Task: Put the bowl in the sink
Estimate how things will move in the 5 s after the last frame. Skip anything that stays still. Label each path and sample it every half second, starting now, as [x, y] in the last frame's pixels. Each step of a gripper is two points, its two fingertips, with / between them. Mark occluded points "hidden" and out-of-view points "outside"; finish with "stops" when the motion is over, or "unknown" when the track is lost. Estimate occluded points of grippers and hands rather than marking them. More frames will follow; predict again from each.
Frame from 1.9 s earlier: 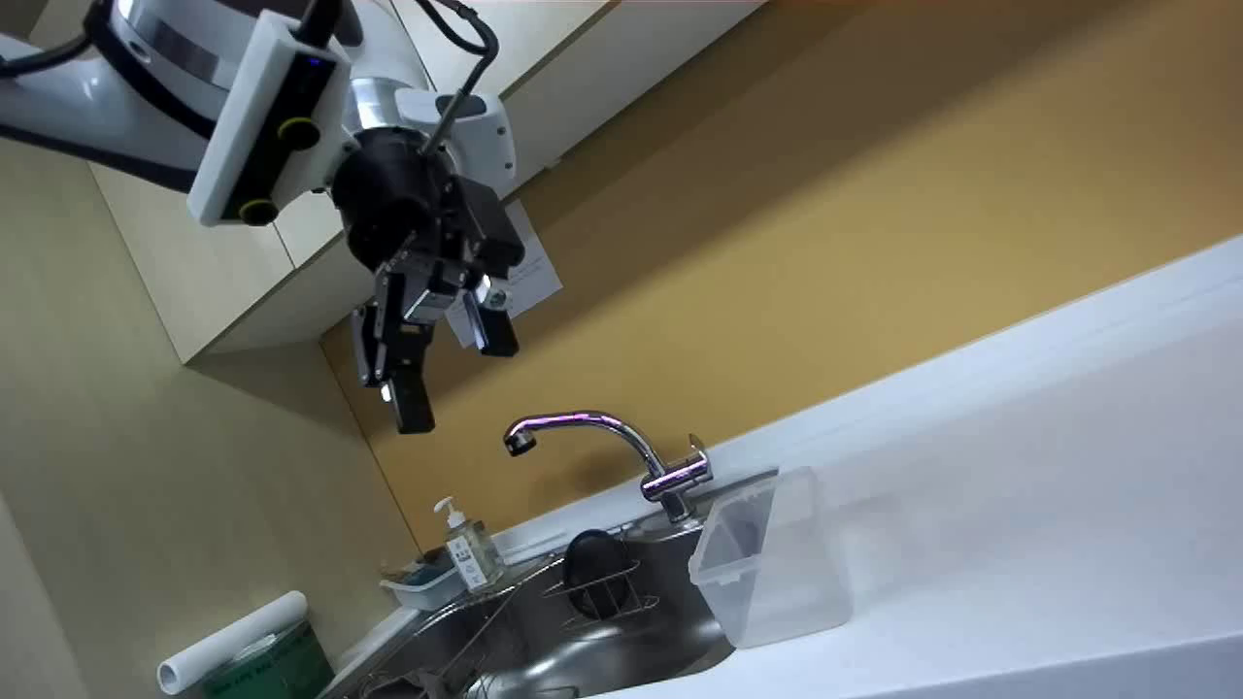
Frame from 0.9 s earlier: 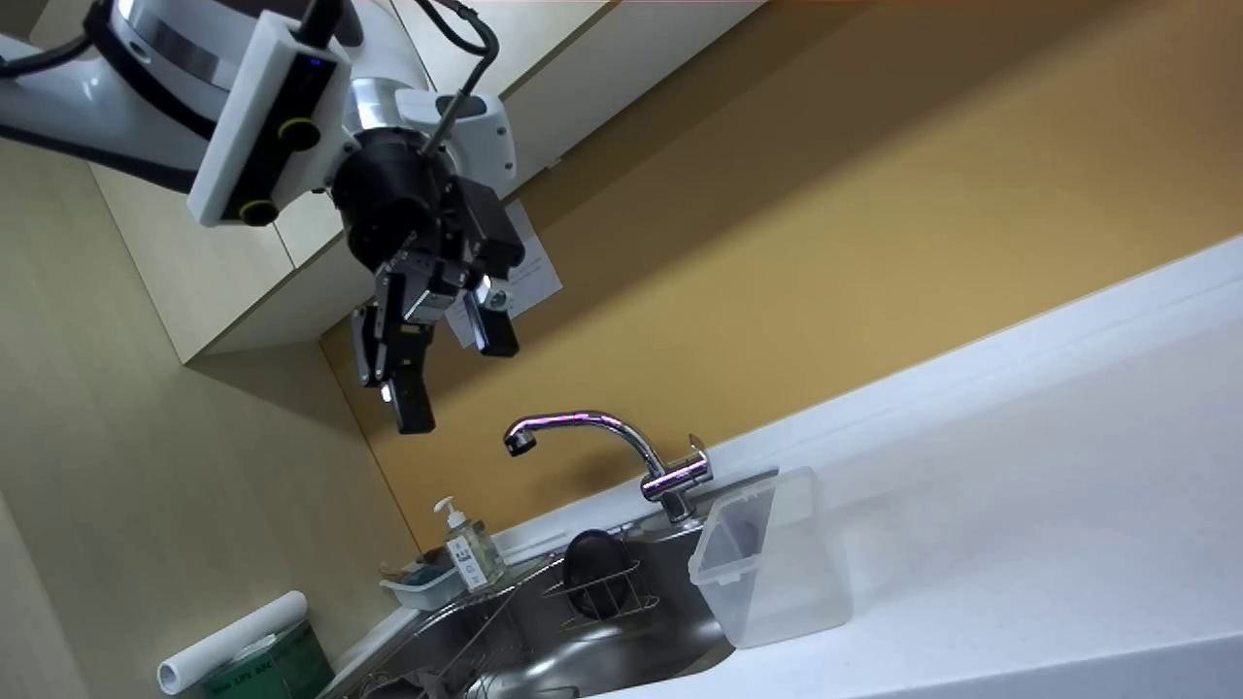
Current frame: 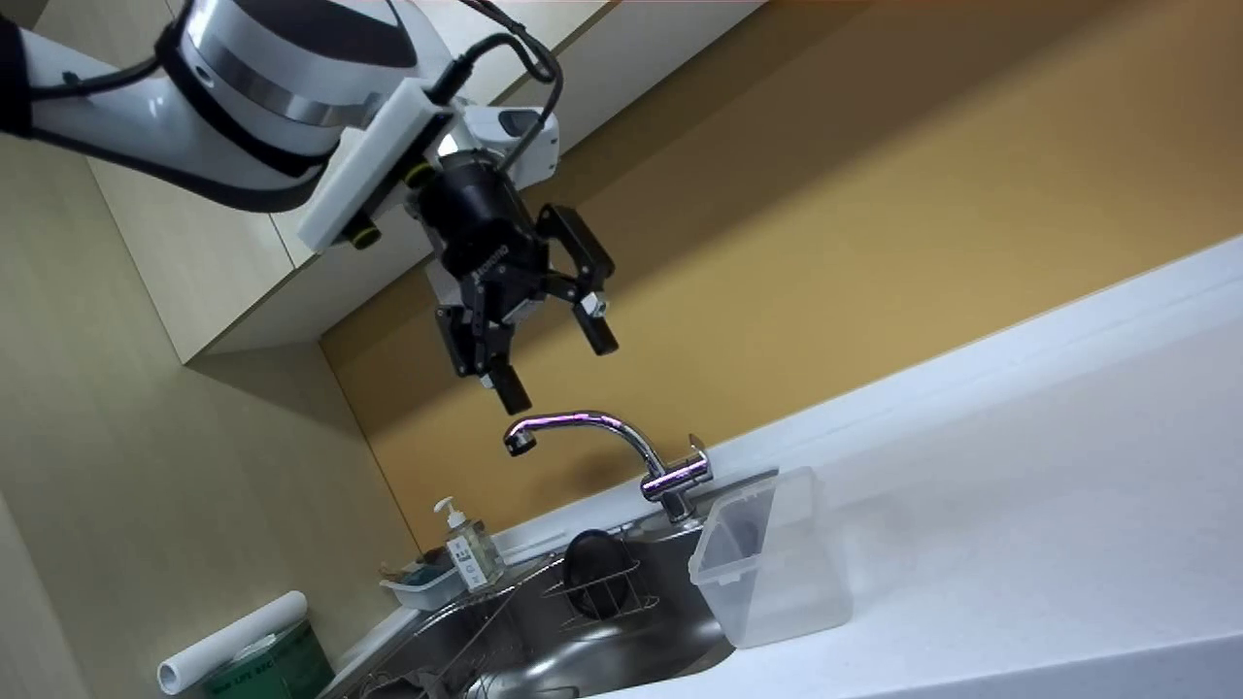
clear plastic container: [771, 559] [771, 559] [771, 559] [771, 559] [771, 559] [771, 559] [771, 559] [756, 558] [697, 538] [610, 546] [550, 606]
gripper: [608, 354]/[527, 409] [629, 364]/[549, 413] [668, 399]/[592, 444] [680, 455]/[605, 497] [701, 464]/[627, 505] [749, 520]/[674, 558] [734, 545]/[689, 566] [702, 550]/[697, 552] [654, 528]/[651, 530] [561, 545]/[557, 548] [501, 609]/[497, 612]

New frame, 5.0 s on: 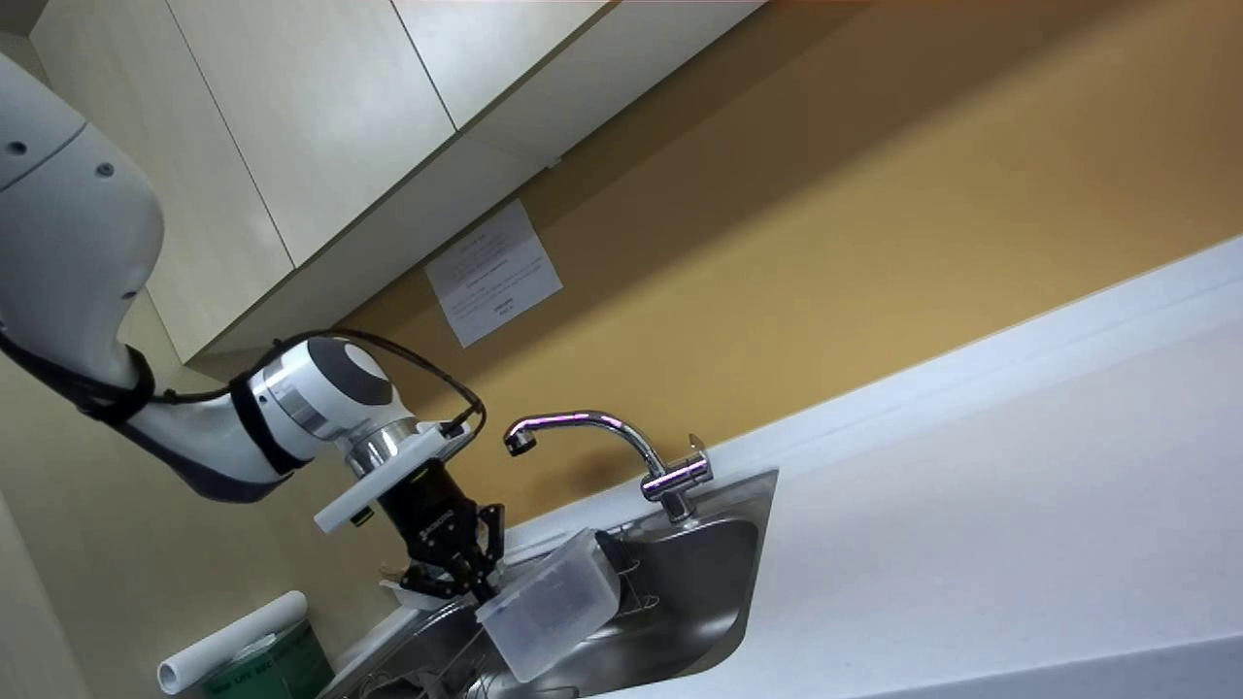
clear plastic container: [550, 606] [540, 592] [549, 574] [579, 560] [597, 567] [614, 574] [636, 594] [658, 615] [675, 629] [683, 635] [689, 641]
gripper: [501, 609]/[497, 612] [477, 597]/[473, 600] [497, 580]/[493, 582] [534, 556]/[531, 558] [546, 552]/[543, 554] [574, 575]/[571, 577] [590, 608]/[587, 610] [620, 629]/[617, 631] [643, 648]/[639, 649] [650, 653]/[646, 655] [658, 660]/[655, 662]

